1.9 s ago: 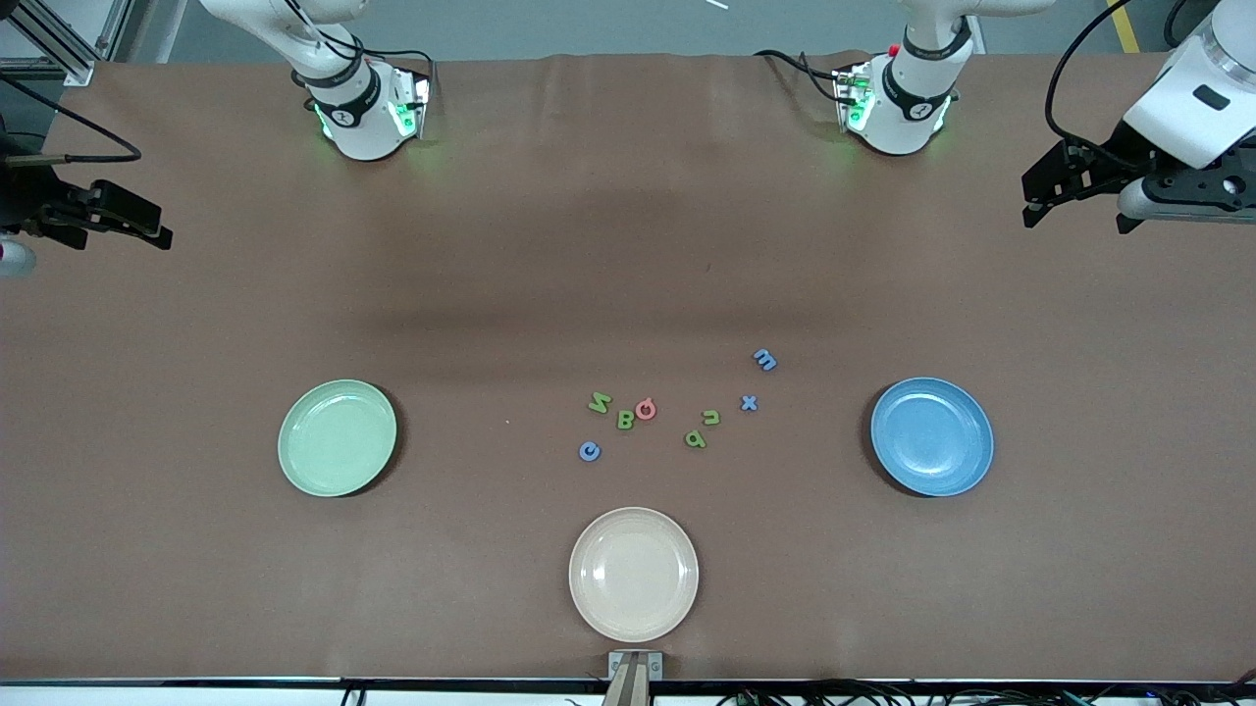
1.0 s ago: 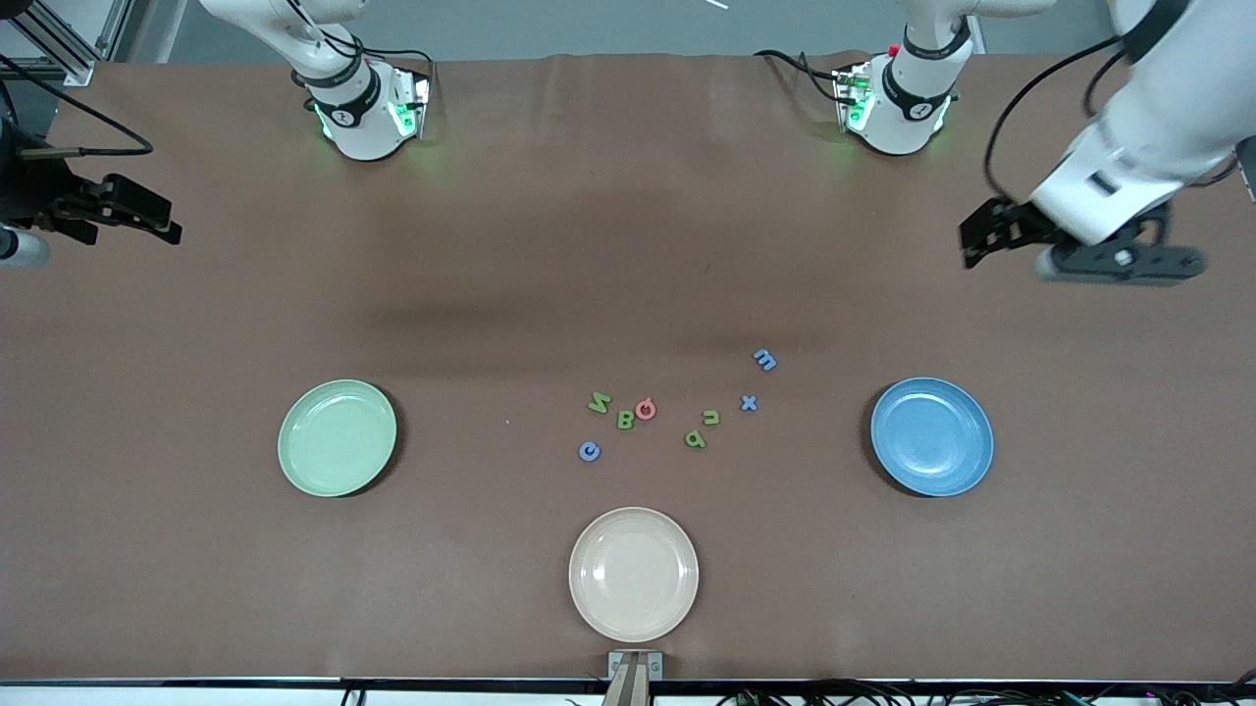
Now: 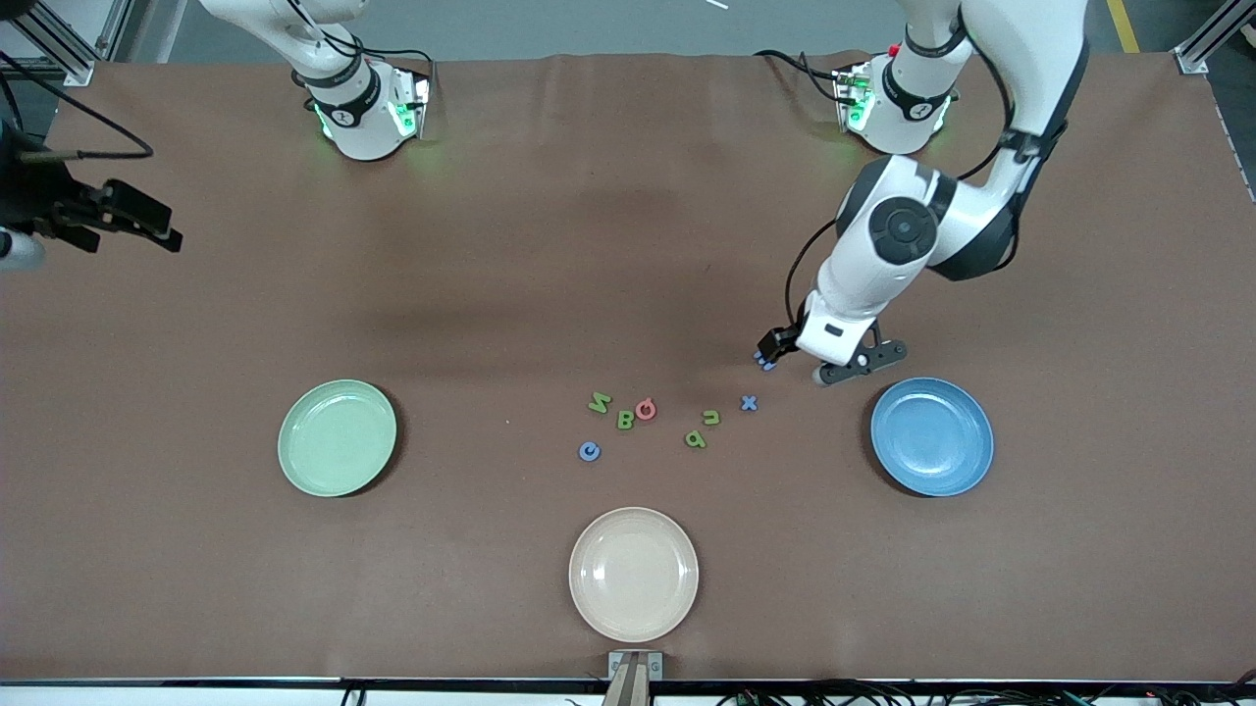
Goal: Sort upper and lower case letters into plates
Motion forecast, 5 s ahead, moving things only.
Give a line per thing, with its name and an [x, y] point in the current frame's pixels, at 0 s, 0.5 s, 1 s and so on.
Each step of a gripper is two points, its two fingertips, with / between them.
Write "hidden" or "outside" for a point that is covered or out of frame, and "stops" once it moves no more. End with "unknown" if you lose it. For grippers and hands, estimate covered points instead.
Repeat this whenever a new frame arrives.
blue letter m: [765, 359] hidden hidden hidden hidden hidden hidden hidden hidden [914, 439] [914, 439]
robot's left gripper: [772, 359]/[821, 342] [751, 369]/[788, 349] [746, 368]/[777, 350] [759, 375]/[771, 367] [847, 420]/[861, 414] [921, 436]/[935, 432] [912, 446]/[941, 437] [852, 443]/[901, 426] [766, 409]/[814, 400] [738, 404]/[775, 403] [729, 405]/[759, 405]
robot's right gripper: [105, 249]/[181, 248] [181, 348]/[246, 349] [376, 368]/[433, 388] [535, 385]/[576, 407] [567, 408]/[598, 430] [571, 433]/[600, 454] [578, 441]/[602, 459] [569, 443]/[585, 453] [465, 454]/[484, 462] [361, 431]/[381, 435] [357, 413]/[376, 417]

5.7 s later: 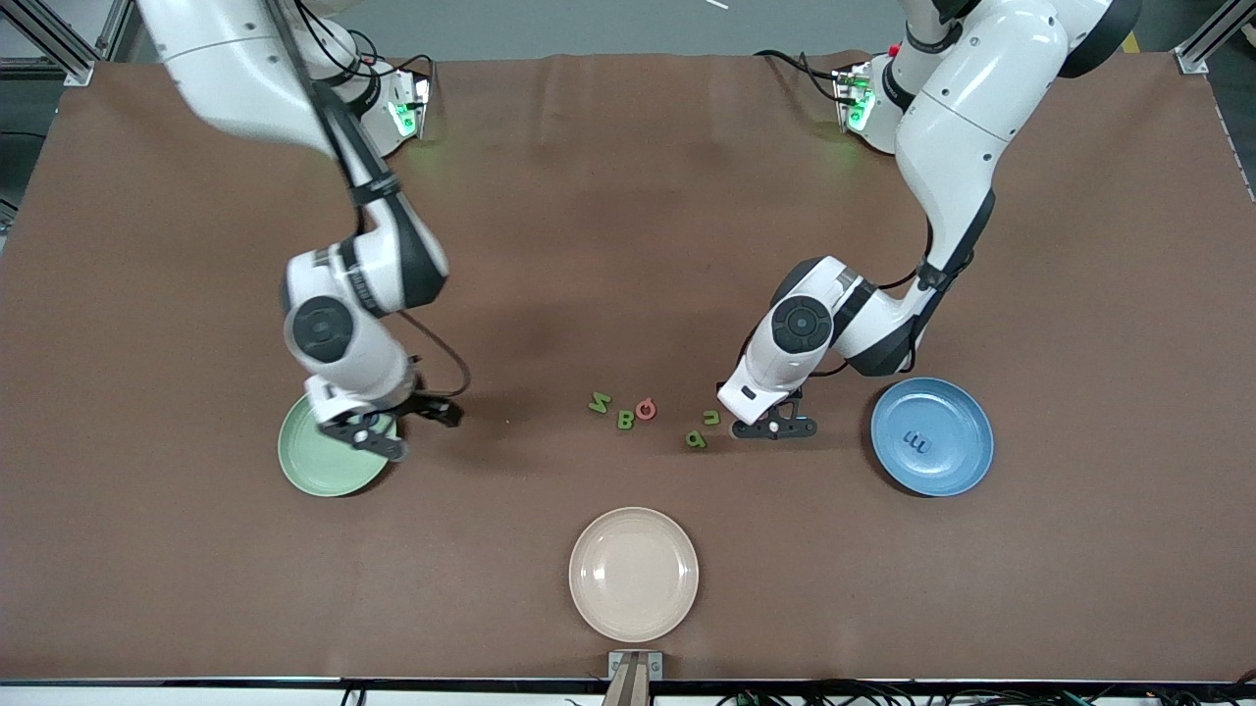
green letter N: [599, 402] [599, 402] [599, 402] [599, 402] [588, 404] [499, 421] [363, 409] [330, 404] [333, 407] [342, 410] hidden
robot's left gripper: [740, 407]/[756, 406] [778, 426]/[793, 424] [881, 446]/[897, 445] [920, 440]/[936, 439] [933, 433]/[949, 432] [925, 435]/[971, 430] [871, 438]/[924, 429] [784, 429]/[835, 412] [707, 416]/[751, 397] [693, 421]/[725, 409] [699, 421]/[728, 413]
robot's right gripper: [402, 403]/[452, 420] [535, 382]/[580, 404] [561, 387]/[604, 405] [579, 388]/[613, 400] [581, 397]/[598, 403] [484, 423]/[503, 427] [346, 410]/[366, 410] [312, 401]/[332, 400] [319, 402]/[338, 402] [313, 409]/[352, 408] [417, 403]/[467, 421]

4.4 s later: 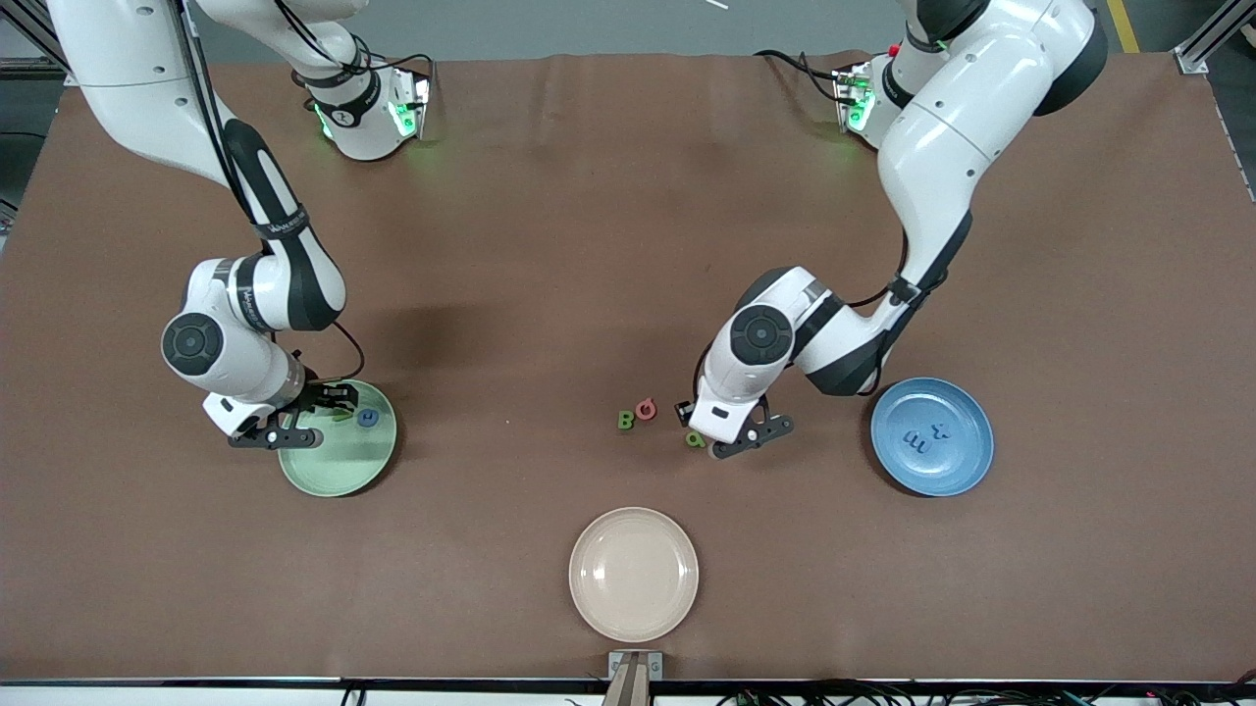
green letter B: [626, 420] [626, 420] [626, 420] [626, 420] hidden hidden hidden hidden hidden hidden [334, 437]
robot's left gripper: [693, 420]/[726, 407] [698, 421]/[728, 412] [704, 420]/[724, 415] [743, 444]/[757, 440] [851, 454]/[867, 451] [908, 443]/[924, 442] [882, 442]/[934, 438] [788, 431]/[842, 418] [710, 437]/[756, 413] [685, 451]/[720, 427] [681, 450]/[709, 430]
robot's right gripper: [313, 407]/[347, 406] [396, 406]/[447, 421] [532, 395]/[569, 429] [593, 391]/[618, 433] [612, 391]/[632, 427] [619, 402]/[628, 418] [570, 411]/[583, 427] [436, 415]/[454, 426] [348, 412]/[366, 419] [320, 424]/[338, 429] [315, 431]/[343, 438]

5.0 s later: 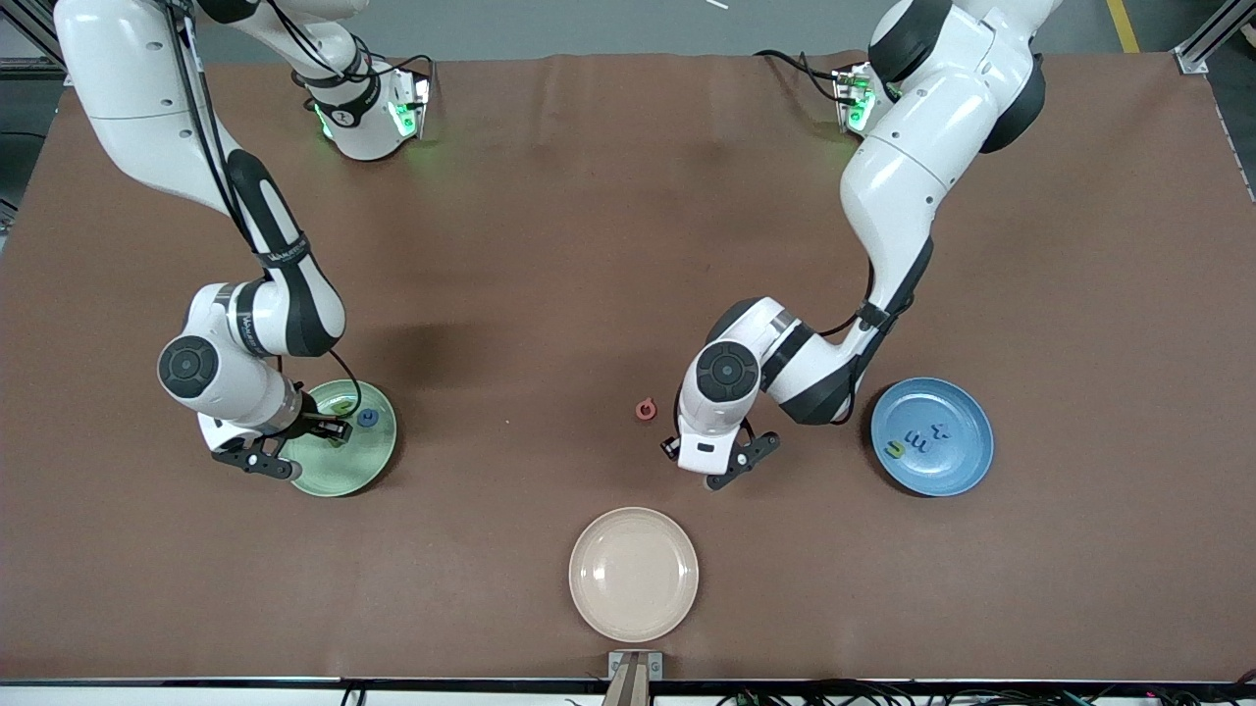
robot's left gripper: [681, 450]/[709, 430] [681, 449]/[705, 432] [689, 449]/[700, 440] [730, 468]/[743, 460] [814, 462]/[830, 455] [874, 447]/[890, 441] [909, 444]/[924, 440] [910, 428]/[925, 425] [916, 420]/[945, 412] [912, 439]/[967, 426] [938, 458]/[998, 443]
robot's right gripper: [317, 430]/[342, 437] [357, 419]/[402, 440] [510, 388]/[547, 423] [589, 386]/[617, 427] [625, 390]/[651, 430] [636, 395]/[650, 419] [638, 400]/[647, 416] [520, 422]/[535, 436] [389, 422]/[406, 431] [354, 431]/[371, 437] [346, 436]/[364, 442]

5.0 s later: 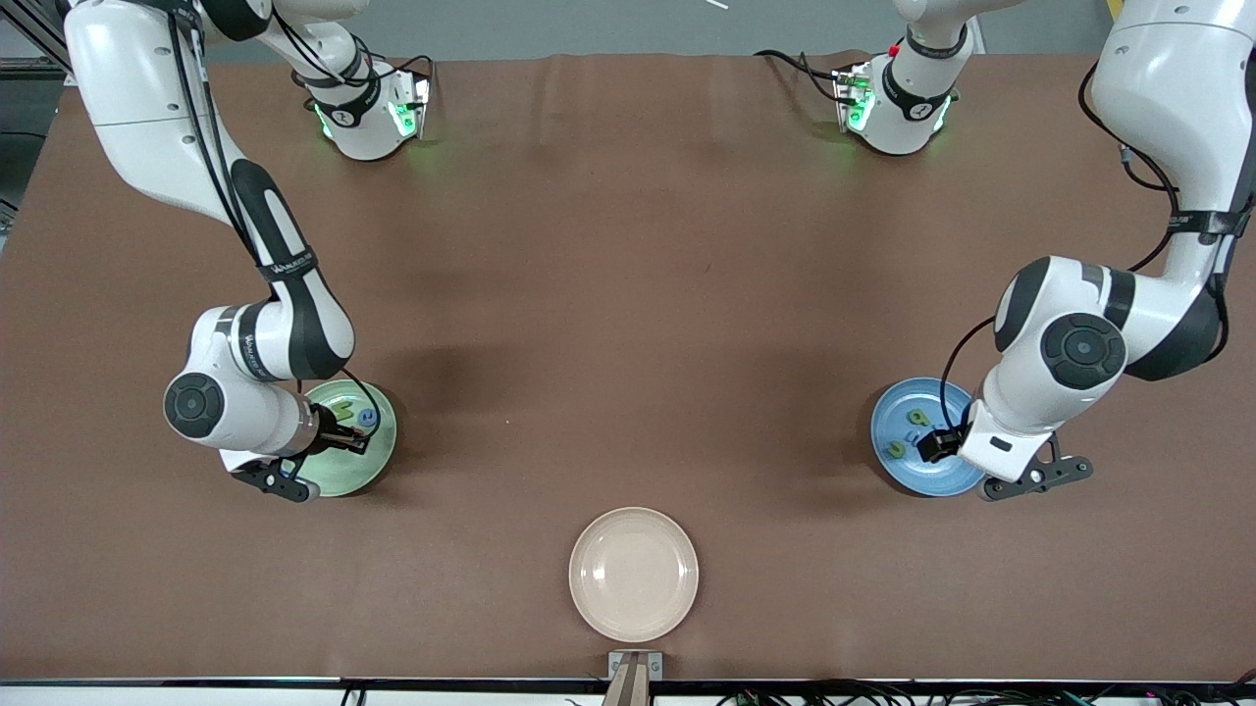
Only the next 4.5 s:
robot's left gripper: [935, 457]/[995, 442] [955, 461]/[1018, 446] [966, 440]/[1034, 425] [978, 424]/[1050, 410] [975, 386]/[1049, 371] [973, 374]/[1047, 358] [988, 352]/[1068, 341] [1001, 298]/[1088, 290] [1031, 248]/[1117, 247] [1025, 215]/[1109, 213]
robot's right gripper: [346, 436]/[364, 442] [342, 437]/[361, 444] [314, 436]/[364, 449] [236, 382]/[298, 388] [166, 347]/[238, 353] [168, 343]/[240, 347] [156, 328]/[230, 333] [142, 287]/[217, 292] [137, 249]/[213, 252] [117, 233]/[196, 234]

